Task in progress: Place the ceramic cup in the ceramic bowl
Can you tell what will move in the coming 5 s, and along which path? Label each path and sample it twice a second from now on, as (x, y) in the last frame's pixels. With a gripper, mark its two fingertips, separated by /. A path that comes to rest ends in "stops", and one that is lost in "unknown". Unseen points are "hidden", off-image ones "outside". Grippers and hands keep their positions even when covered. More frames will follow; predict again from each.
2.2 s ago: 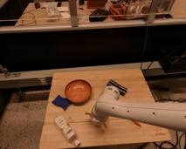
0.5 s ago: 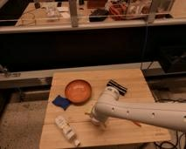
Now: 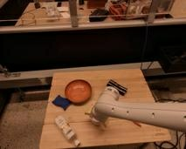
white ceramic cup: (96, 120) (96, 120) (96, 120) (97, 118) (97, 107) (90, 87) (85, 87) (83, 89) (82, 92) (81, 91) (80, 89)
robot's right gripper: (103, 127)/(85, 117) (102, 127)/(85, 117) (99, 124)/(88, 117) (96, 119)/(94, 118) (96, 106)/(95, 105) (89, 89)/(88, 88) (81, 85)/(80, 84) (84, 91)/(75, 87) (87, 95)/(70, 86) (86, 94)/(69, 87) (87, 92)/(70, 85)

